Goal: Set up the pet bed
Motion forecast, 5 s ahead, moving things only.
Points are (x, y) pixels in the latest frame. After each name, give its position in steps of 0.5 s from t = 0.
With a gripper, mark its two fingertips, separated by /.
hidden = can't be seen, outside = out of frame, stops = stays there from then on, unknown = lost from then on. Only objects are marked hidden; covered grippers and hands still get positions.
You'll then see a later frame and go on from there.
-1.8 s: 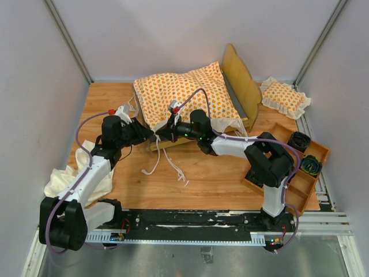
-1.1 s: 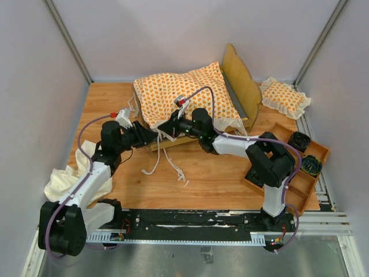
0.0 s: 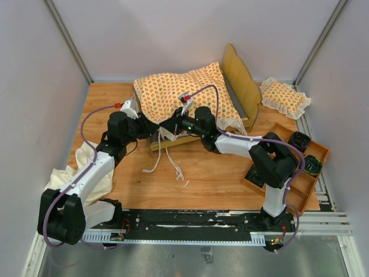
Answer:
white tie cord: (157, 154) (157, 154) (158, 154) (158, 154) (158, 151) (162, 147) stops
robot's left gripper: (155, 126)/(158, 125) (153, 129)/(156, 129) (157, 130)/(161, 129) (158, 130)/(160, 130) (157, 133)/(157, 133) (158, 136)/(158, 136) stops
robot's right gripper: (160, 124)/(160, 124) (159, 125)/(159, 125) (159, 125)/(160, 125) (159, 125)/(159, 125) (167, 119)/(167, 119) (165, 122)/(168, 119) (160, 137)/(164, 132) (161, 133)/(162, 132) (159, 124)/(159, 124) (161, 140)/(163, 130) (159, 136)/(159, 130)

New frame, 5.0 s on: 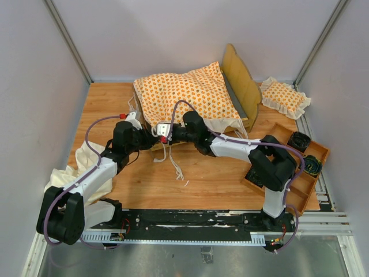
white tie cord: (162, 146) (162, 146) (161, 146) (161, 145) (161, 145) (161, 144) (160, 141) (162, 140) (173, 152) (165, 158) (163, 154)
robot's left gripper: (158, 138)/(158, 138) (157, 139)/(157, 139) (156, 139)/(156, 139) (156, 140)/(156, 140) (157, 140)/(157, 140) (157, 140)/(157, 140) (157, 140)/(157, 140) (157, 140)/(157, 140) (154, 141)/(159, 139) (145, 141)/(153, 138) (157, 157)/(162, 157)
robot's right gripper: (159, 136)/(159, 130) (158, 128)/(158, 128) (160, 111)/(160, 111) (160, 131)/(165, 127) (158, 135)/(163, 132) (160, 135)/(160, 134) (164, 126)/(164, 126) (170, 122)/(170, 122) (173, 144)/(173, 144) (164, 161)/(164, 161) (163, 155)/(163, 155)

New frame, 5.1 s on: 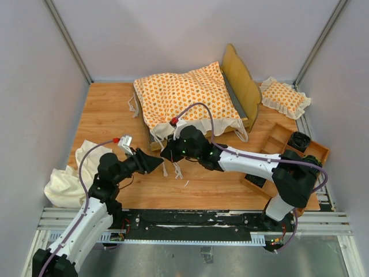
white tie cord: (162, 154) (159, 150) (160, 150) (158, 150) (156, 150) (150, 146) (146, 147) (146, 150) (147, 154) (157, 163) (157, 164)
white cord with frayed end: (175, 164) (175, 164) (175, 164) (175, 164) (175, 164) (175, 164) (174, 164) (172, 166) (169, 169) (164, 161) (159, 159)
robot's left gripper: (158, 159)/(163, 159) (158, 154)/(164, 157) (160, 154)/(163, 156) (154, 151)/(162, 153) (158, 150)/(158, 150) (143, 142)/(143, 142) (141, 146)/(141, 146) (143, 151)/(143, 151) (143, 154)/(143, 154) (150, 169)/(157, 165) (145, 154)/(151, 147)
robot's right gripper: (161, 154)/(161, 154) (158, 144)/(158, 144) (155, 141)/(155, 141) (155, 143)/(155, 143) (155, 145)/(159, 144) (170, 166)/(179, 161) (176, 174)/(177, 172) (175, 185)/(175, 185) (171, 185)/(171, 185) (159, 160)/(159, 160) (154, 159)/(154, 159)

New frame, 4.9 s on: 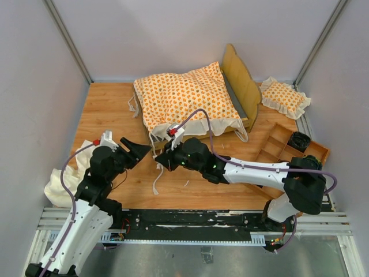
white tie cord: (157, 164) (157, 164) (156, 164) (156, 164) (156, 164) (156, 164) (157, 164) (158, 164) (158, 164) (158, 162) (160, 155)
white cord with frayed end: (159, 159) (156, 161) (152, 162) stops
robot's left gripper: (144, 153)/(150, 146) (155, 162)/(157, 157) (150, 155)/(150, 155) (147, 155)/(147, 155) (144, 157)/(144, 157) (144, 156)/(144, 156) (144, 157)/(144, 157) (144, 158)/(144, 158) (144, 158)/(144, 158) (143, 158)/(143, 158) (143, 164)/(143, 164)
robot's right gripper: (155, 159)/(155, 159) (151, 165)/(151, 164) (158, 180)/(158, 173) (158, 184)/(154, 178) (157, 180)/(154, 176) (156, 180)/(154, 177) (159, 180)/(159, 180) (167, 180)/(166, 178) (166, 180)/(163, 177) (165, 179)/(165, 179) (168, 157)/(168, 157)

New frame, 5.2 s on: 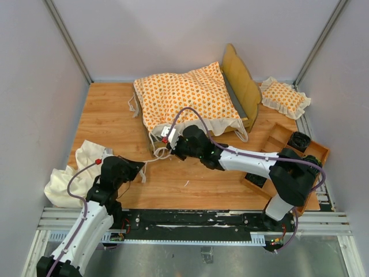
white tie cord: (161, 151) (161, 149) (160, 148) (160, 148) (160, 148) (158, 145) (155, 144) (152, 145) (150, 146) (148, 145) (146, 145)
white cord with frayed end: (153, 161) (151, 165) (150, 168) stops
robot's left gripper: (143, 163)/(143, 163) (138, 165)/(142, 160) (144, 136)/(148, 134) (147, 135)/(152, 133) (151, 132)/(151, 132) (149, 132)/(149, 132) (152, 135)/(152, 135) (152, 136)/(152, 136) (138, 142)/(143, 137) (147, 150)/(149, 148) (139, 144)/(139, 144)
robot's right gripper: (168, 150)/(168, 150) (169, 149)/(169, 149) (165, 147)/(165, 147) (165, 149)/(165, 149) (165, 148)/(165, 148) (164, 140)/(164, 140) (154, 141)/(154, 141) (150, 144)/(149, 144) (148, 144)/(148, 144) (147, 144)/(147, 144) (153, 154)/(153, 154)

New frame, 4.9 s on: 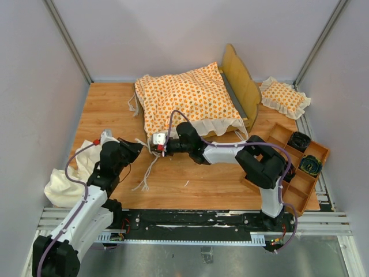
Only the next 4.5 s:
robot's left gripper: (142, 144)/(142, 144) (136, 145)/(136, 145) (134, 145)/(134, 145) (133, 144)/(133, 144) (130, 144)/(130, 144) (127, 147)/(130, 140) (128, 159)/(131, 148) (138, 160)/(138, 148) (145, 155)/(145, 152) (144, 148)/(144, 148)
robot's right gripper: (150, 151)/(150, 149) (154, 153)/(154, 152) (157, 165)/(159, 163) (152, 161)/(155, 160) (159, 163)/(160, 163) (161, 165)/(162, 165) (164, 166)/(164, 166) (166, 166)/(166, 166) (165, 165)/(166, 165) (155, 159)/(159, 158)

